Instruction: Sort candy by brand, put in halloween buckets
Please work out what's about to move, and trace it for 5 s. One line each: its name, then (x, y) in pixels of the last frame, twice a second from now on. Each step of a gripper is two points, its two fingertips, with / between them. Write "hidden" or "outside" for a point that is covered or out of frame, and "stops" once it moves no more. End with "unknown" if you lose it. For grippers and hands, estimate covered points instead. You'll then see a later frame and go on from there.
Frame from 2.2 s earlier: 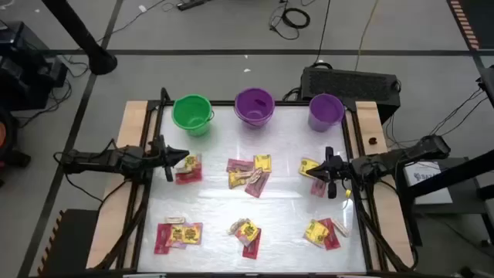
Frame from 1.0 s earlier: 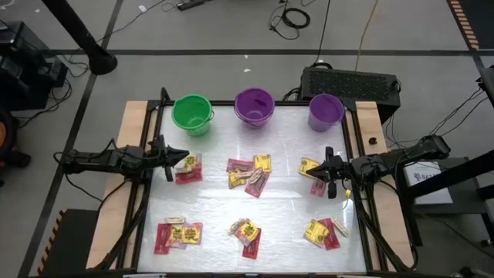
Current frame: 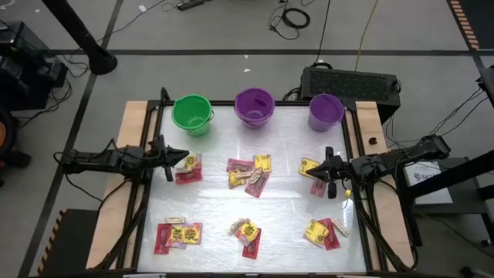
robot's left gripper: (189, 152)/(190, 154) (189, 152)/(190, 154) (189, 152)/(190, 154) (189, 151)/(189, 153) (189, 149)/(189, 150) (206, 152)/(207, 153) (234, 154)/(236, 159) (235, 158)/(236, 169) (234, 166)/(234, 174) (239, 160)/(239, 161) (231, 142)/(232, 144)
robot's right gripper: (306, 172)/(306, 172) (306, 172)/(306, 172) (306, 172)/(306, 172) (306, 164)/(306, 164) (294, 164)/(294, 164) (269, 167)/(269, 167) (264, 174)/(264, 174) stops

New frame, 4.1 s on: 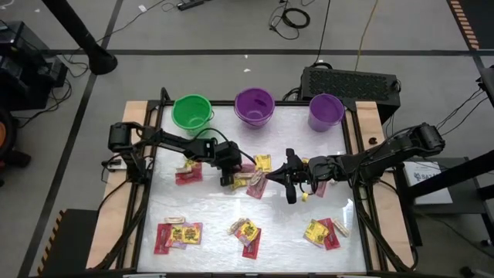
pinkish red candy packet: (242, 167) (243, 165) (244, 162) (244, 162) (242, 162) (241, 162) (241, 157) (240, 147) hidden hidden hidden
yellow candy packet: (238, 180) (240, 176) (242, 172) (244, 170) (243, 172) stops
robot's left gripper: (234, 168)/(234, 173) (238, 154)/(238, 156) (233, 142)/(234, 143) (239, 160)/(240, 164) (237, 161)/(239, 167) (236, 159)/(238, 164) (237, 162)/(237, 163) (230, 138)/(230, 139) (194, 112)/(195, 113) (186, 102)/(191, 105) (206, 127)/(209, 134)

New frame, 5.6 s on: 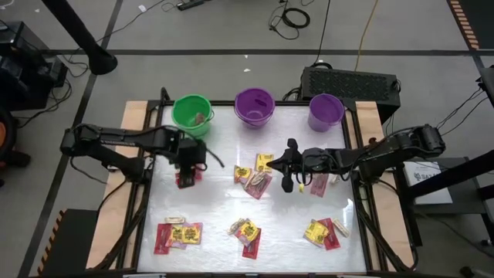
red candy packet: (188, 177) (188, 177) (188, 177) (192, 177) (199, 176) (205, 153) (197, 129) hidden hidden hidden hidden
robot's left gripper: (194, 166)/(194, 175) (189, 179)/(190, 187) (198, 174)/(199, 182) (199, 178)/(200, 181) (214, 179)/(214, 179) (221, 168)/(221, 168) (202, 115)/(202, 115) (196, 107)/(197, 107) (194, 106)/(199, 108) (205, 112)/(211, 116) (234, 132)/(236, 138)
robot's right gripper: (266, 164)/(266, 164) (266, 155)/(266, 155) (266, 154)/(266, 154) (266, 154)/(266, 154) (267, 153)/(267, 153) (266, 156)/(266, 156) (266, 159)/(266, 159) (266, 159)/(266, 159) (266, 158)/(266, 158) (266, 159)/(266, 159) (289, 188)/(289, 188)

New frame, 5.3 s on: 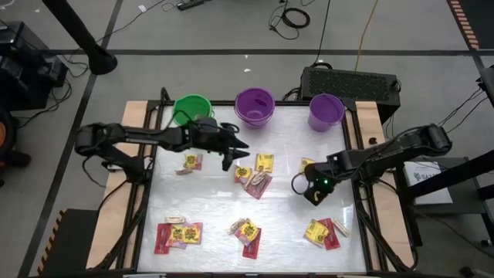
pinkish red candy packet: hidden hidden hidden (272, 178) (269, 175) (265, 173) (264, 175) (274, 192) (274, 192) (273, 191) (272, 187)
robot's left gripper: (249, 148)/(250, 155) (251, 152)/(252, 159) (251, 152)/(252, 159) (253, 151)/(253, 158) (259, 153)/(257, 162) (266, 157)/(264, 166) (267, 163)/(266, 169) (265, 169)/(265, 169) (259, 162)/(259, 163) (250, 154)/(251, 164) (251, 155)/(251, 166)
robot's right gripper: (315, 198)/(316, 197) (316, 192)/(322, 189) (318, 191)/(321, 190) (284, 184)/(284, 184) (269, 171)/(269, 171) (269, 170)/(269, 170) (269, 170)/(269, 170) (271, 172)/(271, 172) (275, 189)/(276, 186) (274, 195)/(276, 187) (277, 195)/(278, 193)

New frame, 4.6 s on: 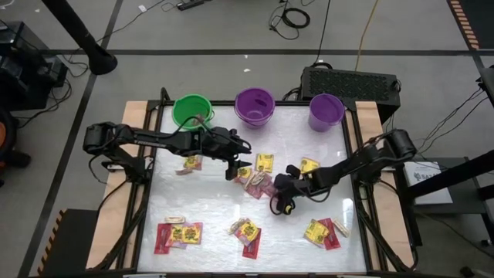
pinkish red candy packet: (272, 191) (271, 186) (270, 181) (269, 177) (269, 176) (258, 161) (232, 127) (198, 114) hidden hidden (196, 120)
robot's left gripper: (251, 153)/(251, 164) (251, 157)/(251, 168) (263, 170)/(266, 175) (263, 167)/(266, 172) (264, 172)/(265, 173) (264, 166)/(264, 166) (229, 127)/(229, 127) (194, 109)/(194, 109) (190, 106)/(192, 108) (203, 126)/(206, 133) (227, 151)/(227, 160)
robot's right gripper: (273, 196)/(276, 189) (278, 194)/(278, 193) (274, 180)/(274, 179) (272, 179)/(272, 179) (271, 178)/(271, 177) (269, 181)/(272, 173) (268, 182)/(274, 171) (263, 178)/(269, 168) (261, 183)/(267, 174) (264, 203)/(271, 199) (288, 240)/(296, 236)

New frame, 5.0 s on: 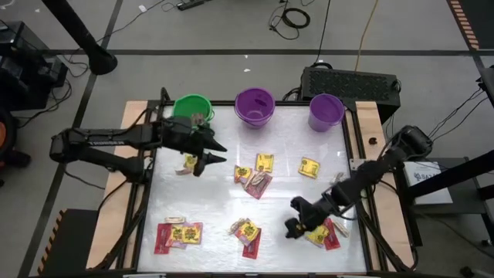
red candy packet: (329, 234) (329, 234) (329, 234) (329, 233) (327, 228) (313, 209) (280, 194) (269, 186) (268, 186) (265, 176) (215, 127)
robot's left gripper: (227, 151)/(227, 160) (232, 147)/(234, 156) (239, 170)/(241, 177) (237, 175)/(239, 183) (228, 182)/(229, 191) (255, 188)/(255, 193) (265, 195)/(266, 196) (267, 191)/(268, 193) (268, 190)/(268, 190) (265, 181)/(265, 181) (216, 131)/(216, 131)
robot's right gripper: (288, 240)/(296, 236) (320, 259)/(329, 254) (329, 249)/(338, 241) (331, 245)/(339, 241) (335, 240)/(336, 239) (306, 217)/(307, 217) (281, 204)/(281, 204) (271, 197)/(271, 197) (270, 198)/(270, 198) (271, 197)/(275, 193) (270, 200)/(276, 192)

